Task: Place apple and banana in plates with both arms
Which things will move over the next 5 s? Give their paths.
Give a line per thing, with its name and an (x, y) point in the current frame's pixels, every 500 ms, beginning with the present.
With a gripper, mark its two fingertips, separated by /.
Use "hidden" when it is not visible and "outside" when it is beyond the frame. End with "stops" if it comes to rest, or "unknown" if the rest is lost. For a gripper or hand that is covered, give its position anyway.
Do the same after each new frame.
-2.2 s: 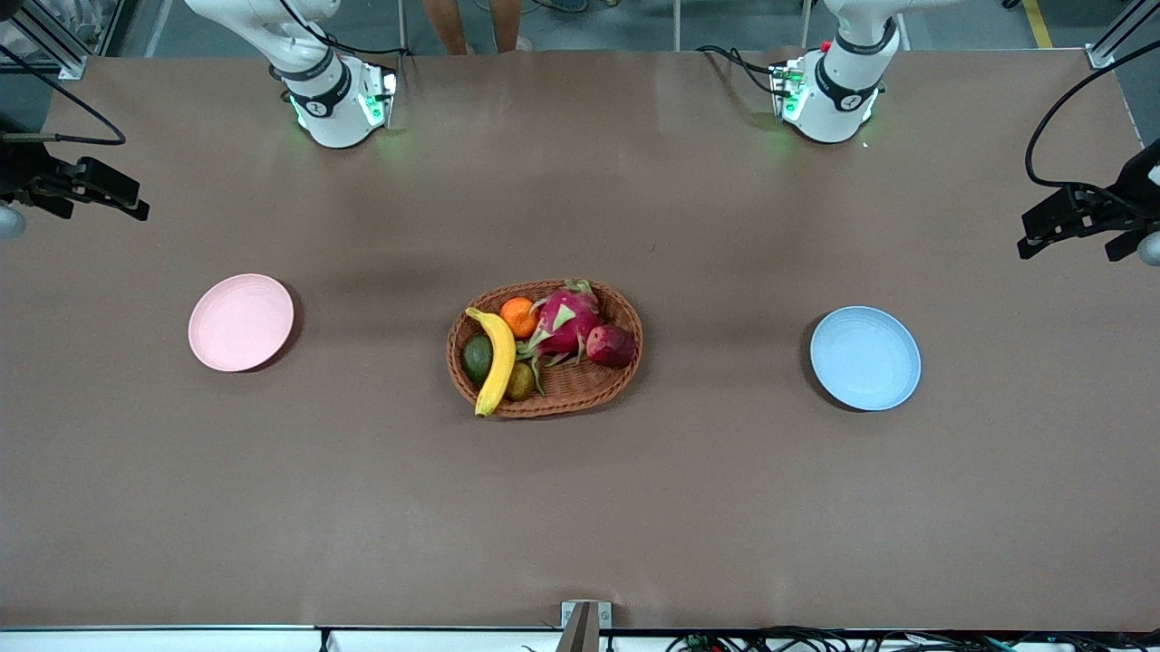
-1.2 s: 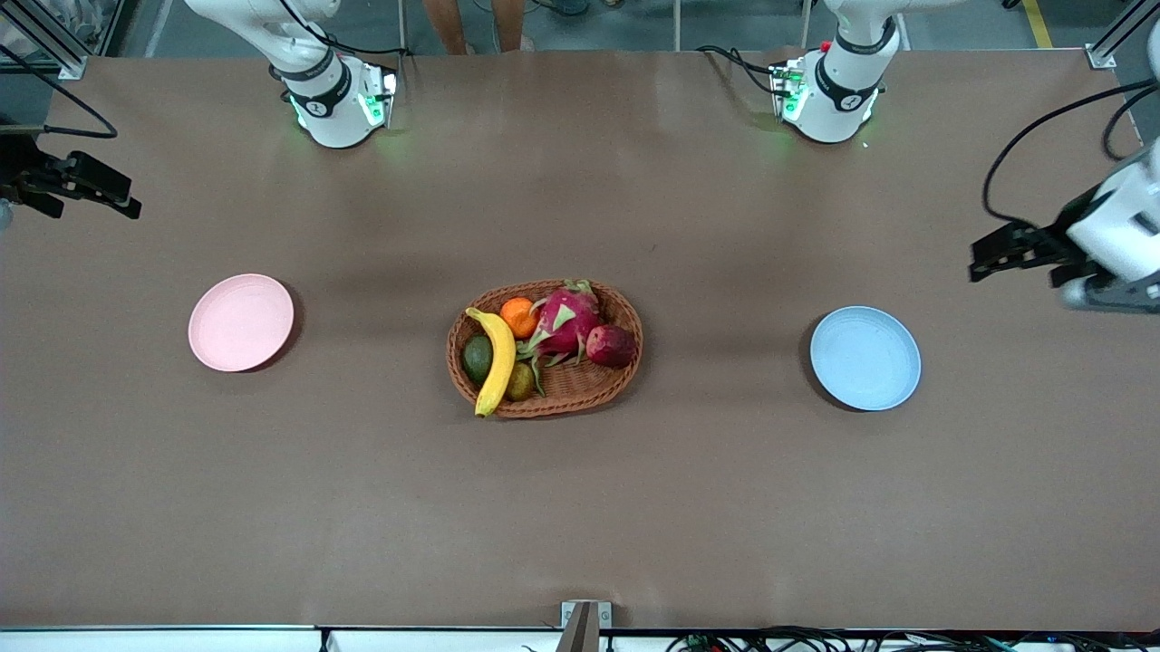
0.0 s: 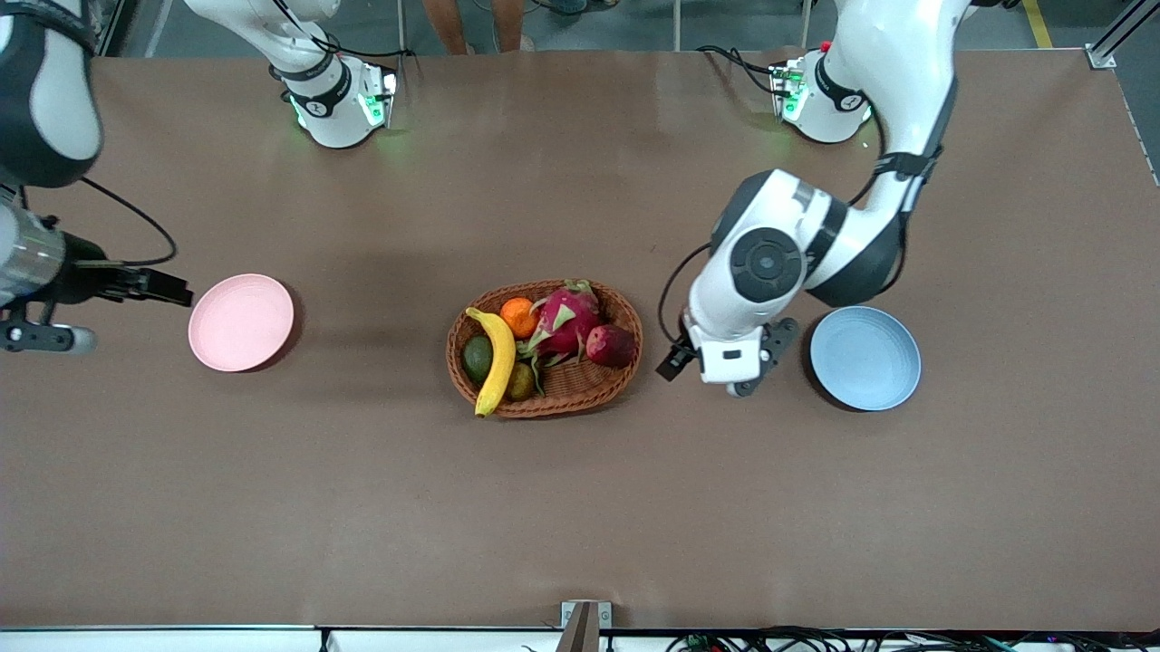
yellow banana: (497, 360) (497, 360) (497, 360) (497, 360) (497, 360) (497, 360) (494, 361) (478, 368) (371, 379) (270, 365) (247, 336)
dark red apple: (611, 346) (611, 346) (611, 346) (611, 346) (611, 346) (611, 346) (630, 347) (698, 350) (808, 344) (881, 341) (889, 347)
robot's left gripper: (670, 366)/(702, 323) (618, 377)/(634, 328) (610, 380)/(620, 332) (610, 380)/(618, 331) (606, 373)/(615, 325) (603, 363)/(610, 327) (608, 365)/(615, 329) (691, 371)/(707, 332) (805, 356)/(839, 331) (867, 343)/(906, 332) (873, 343)/(911, 338)
robot's right gripper: (131, 296)/(193, 301) (325, 345)/(380, 359) (432, 367)/(482, 387) (462, 381)/(506, 403) (470, 383)/(510, 402) (480, 377)/(515, 393) (480, 383)/(505, 395) (466, 397)/(485, 407) (362, 402)/(383, 409) (256, 391)/(277, 393) (245, 353)/(263, 354)

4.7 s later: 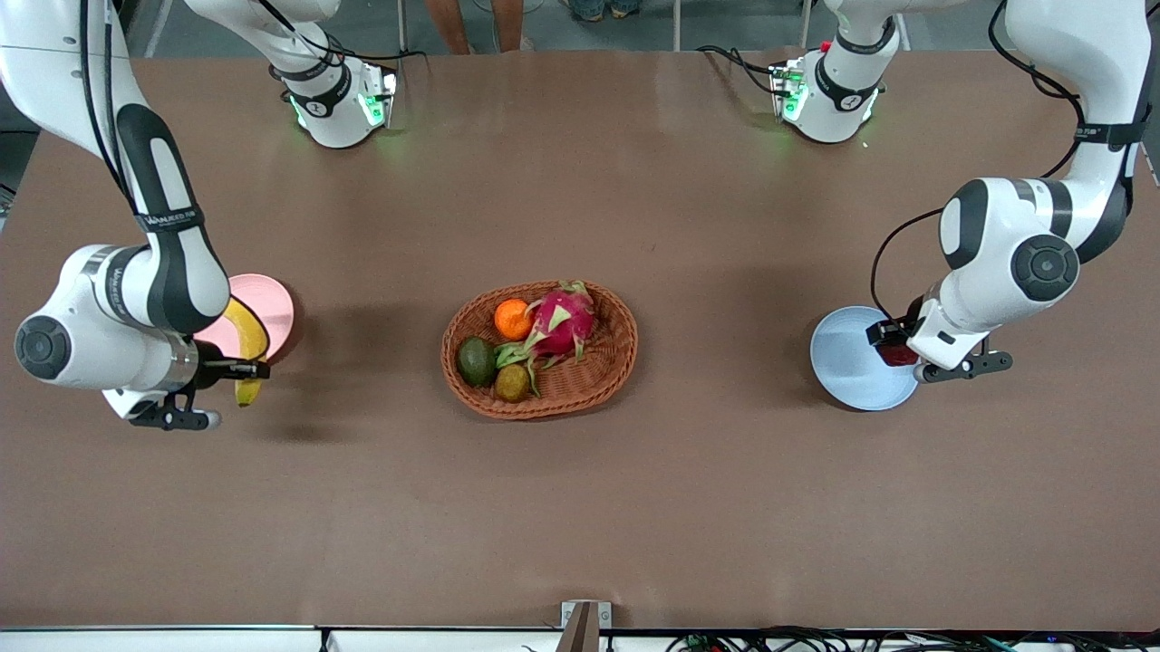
yellow banana: (248, 351) (244, 329) stops
dark red apple: (897, 344) (883, 350) stops
robot's left gripper: (878, 341)/(916, 334) (864, 349)/(901, 345) (858, 351)/(894, 348) (873, 356)/(923, 351) (966, 301)/(1034, 294) (1016, 267)/(1093, 260) (1024, 225)/(1101, 220) stops
robot's right gripper: (246, 370)/(265, 371) (240, 342)/(258, 342) (235, 339)/(255, 339) (202, 344)/(246, 344) (138, 335)/(190, 337) (94, 313)/(160, 316) (87, 320)/(154, 323) (100, 322)/(164, 323) (115, 317)/(184, 315) (91, 304)/(159, 306) (83, 254)/(152, 256)

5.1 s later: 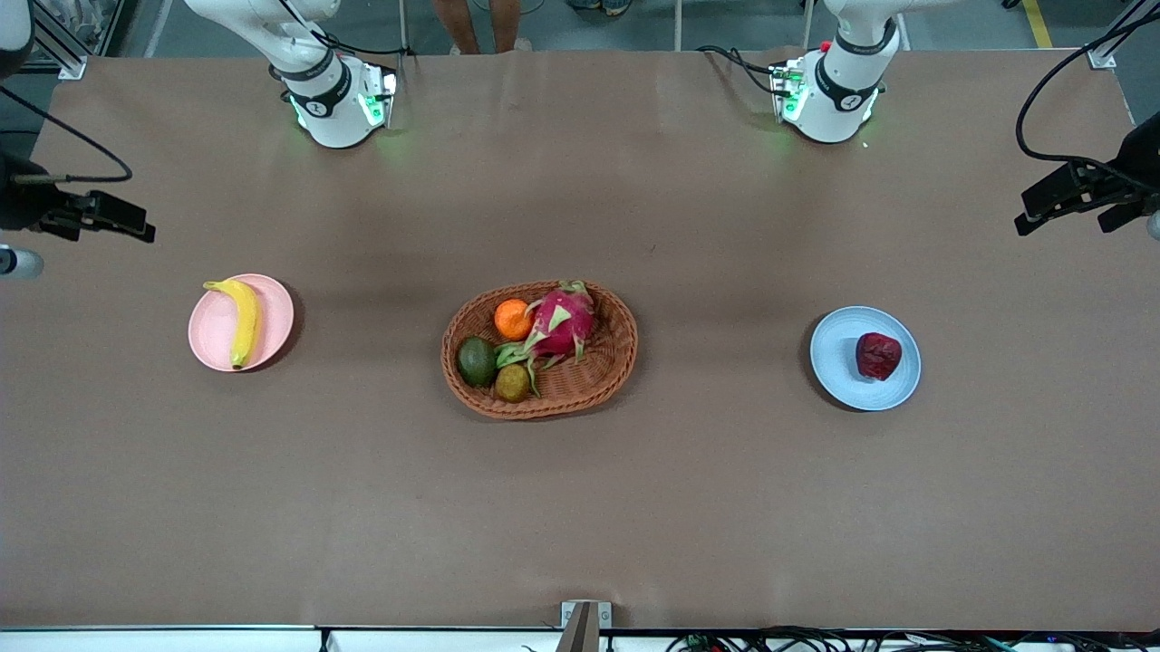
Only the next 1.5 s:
robot's right gripper: (82, 236)/(151, 237) (75, 207)/(145, 208) stops

